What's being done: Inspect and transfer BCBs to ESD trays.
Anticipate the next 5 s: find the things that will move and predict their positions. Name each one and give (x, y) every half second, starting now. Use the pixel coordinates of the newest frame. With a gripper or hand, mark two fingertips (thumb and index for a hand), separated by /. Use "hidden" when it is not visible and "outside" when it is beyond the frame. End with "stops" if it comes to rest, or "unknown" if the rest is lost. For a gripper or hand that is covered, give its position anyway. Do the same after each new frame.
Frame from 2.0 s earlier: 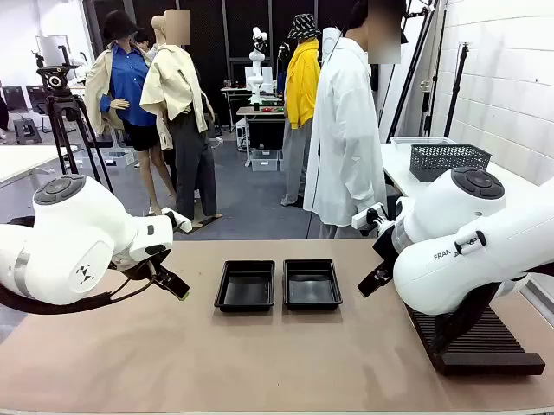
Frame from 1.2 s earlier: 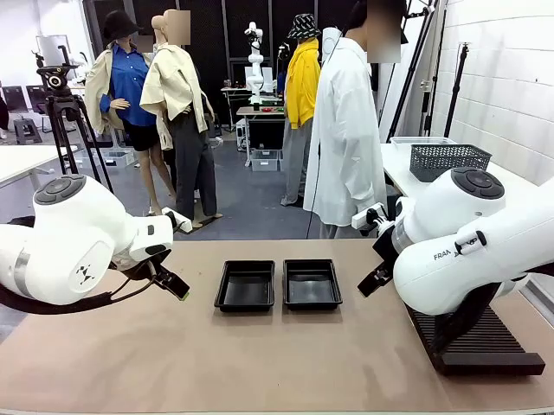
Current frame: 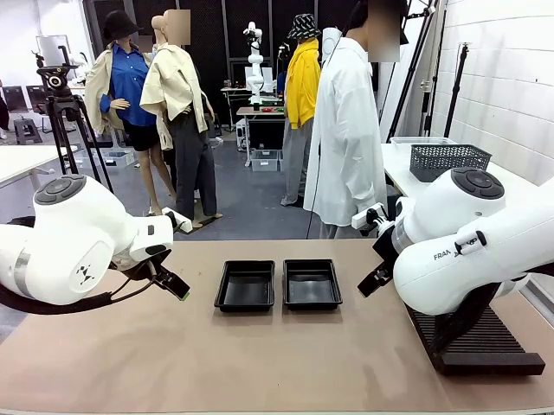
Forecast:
green circuit board: hidden hidden hidden hidden hidden hidden (448, 140) (442, 120) stops
hand on the right: (370, 230)/(367, 235) (373, 215)/(367, 220) outside (441, 139)/(444, 146) (448, 158)/(452, 163) (449, 155)/(453, 160) (447, 138)/(453, 141) (439, 121)/(444, 125) (444, 118)/(450, 124) (446, 107)/(453, 119) (443, 113)/(451, 120)
hand on the left: outside outside outside outside outside outside outside (427, 115)/(432, 119) (436, 115)/(440, 119) (435, 111)/(440, 115) (435, 108)/(441, 113)
robot's left gripper: (184, 297)/(157, 280) (186, 290)/(159, 275) (166, 260)/(144, 260) (149, 234)/(136, 249) (111, 220)/(104, 247) (63, 226)/(71, 257) (58, 223)/(73, 254) (57, 219)/(72, 250) (59, 223)/(73, 253) (47, 228)/(60, 258) (40, 231)/(52, 261)
robot's right gripper: (390, 273)/(363, 292) (394, 258)/(365, 274) (391, 243)/(358, 243) (389, 234)/(365, 213) (439, 219)/(431, 186) (489, 232)/(494, 196) (497, 260)/(508, 225) (497, 253)/(513, 217) (495, 249)/(512, 214) (505, 258)/(521, 223) (511, 267)/(528, 232)

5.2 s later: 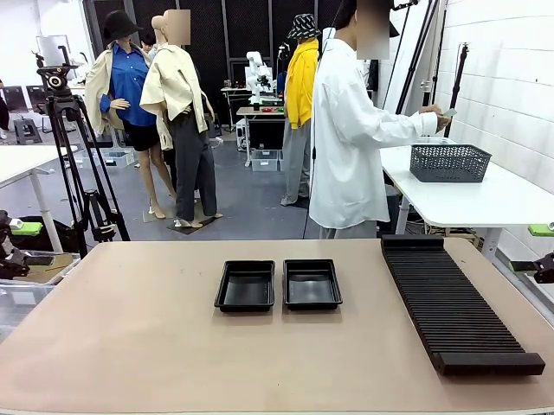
green circuit board: (445, 116) (446, 115) (448, 113) (443, 115) (439, 112) (420, 127) (380, 172) (419, 236) (428, 252) (437, 268) (444, 281)
hand on the right: (441, 115)/(451, 120) (443, 115)/(451, 119) (444, 114)/(452, 118) (440, 108)/(444, 118) (438, 114)/(444, 118) (411, 130)/(418, 133) (357, 177)/(371, 178) (390, 237)/(403, 241) (401, 241)/(419, 247) (412, 244)/(434, 252) (417, 246)/(440, 255)
hand on the left: (435, 107)/(441, 112) (435, 109)/(441, 113) (435, 112)/(441, 115) (432, 108)/(437, 112) (427, 115)/(431, 118) (404, 149)/(398, 155) (379, 190)/(372, 202) outside outside outside outside

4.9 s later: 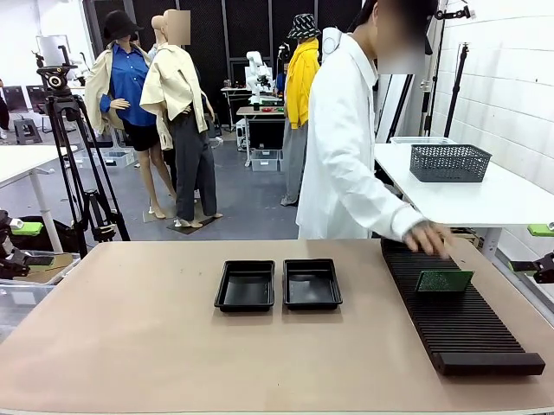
hand on the right: (422, 247)/(447, 257) (401, 239)/(415, 247) (380, 231)/(383, 238) (376, 218)/(373, 225) (400, 195)/(396, 205) (438, 150)/(438, 157) (450, 150)/(450, 158) outside outside outside (457, 117)/(462, 124)
robot's right gripper: (511, 267)/(528, 232) (511, 267)/(528, 232) (511, 267)/(528, 232) (511, 267)/(528, 232) (505, 258)/(519, 224) (480, 242)/(480, 214) (465, 242)/(456, 229) (452, 242)/(446, 248) (450, 241)/(455, 255) (457, 250)/(470, 269) (456, 254)/(470, 276)

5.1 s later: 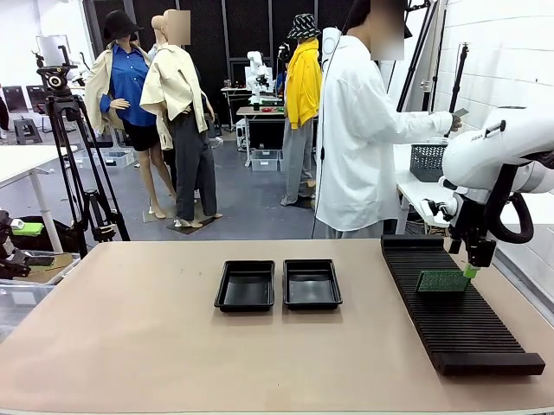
hand on the right: (457, 117)/(462, 124) (460, 116)/(466, 122) (462, 116)/(469, 121) (464, 116)/(472, 120) (463, 116)/(472, 120) (464, 112)/(471, 119) (465, 99)/(468, 118) (463, 112)/(469, 116) (450, 108)/(460, 108) (450, 112)/(460, 116) (450, 128)/(455, 134)
hand on the left: outside outside outside (435, 116)/(440, 118) (436, 116)/(441, 118) (436, 114)/(442, 116) (435, 108)/(440, 112) (439, 109)/(445, 112) (444, 104)/(447, 108) (445, 108)/(449, 111) (424, 124)/(427, 129)
robot's right gripper: (454, 254)/(468, 276) (444, 257)/(457, 278) (437, 255)/(448, 275) (436, 262)/(448, 281) (438, 265)/(451, 283) (438, 265)/(450, 283) (437, 265)/(450, 283) (435, 272)/(447, 289) (439, 278)/(444, 284) (441, 277)/(441, 277) (441, 276)/(441, 277)

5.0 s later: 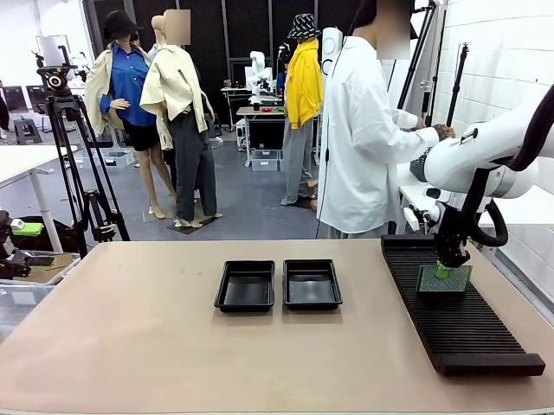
green circuit board: (444, 278) (445, 262) (431, 245) (408, 246) (386, 240) (364, 235) (341, 233) (311, 247) (300, 250) (299, 249) (291, 249)
hand on the left: (424, 124)/(427, 129) outside outside (403, 122)/(406, 128) outside outside outside outside outside outside outside
robot's right gripper: (441, 276)/(441, 277) (444, 255)/(444, 256) (429, 241)/(429, 242) (399, 242)/(399, 242) (380, 233)/(379, 232) (365, 229)/(364, 229) (344, 222)/(343, 222) (313, 239)/(312, 239) (301, 243)/(301, 243) (302, 243)/(301, 243) (294, 240)/(294, 240)

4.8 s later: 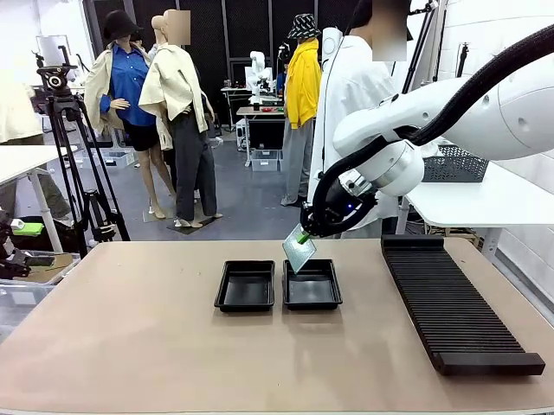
green circuit board: (299, 248) (280, 251) (263, 258) (250, 262) (242, 267) (235, 273) (236, 279) (243, 281) (246, 287) stops
robot's right gripper: (300, 242)/(300, 242) (282, 244)/(281, 243) (265, 250)/(264, 250) (251, 255)/(250, 254) (246, 259)/(245, 258) (239, 265)/(238, 264) (243, 266)/(238, 263) (254, 266)/(236, 253) (273, 262)/(244, 249) stops

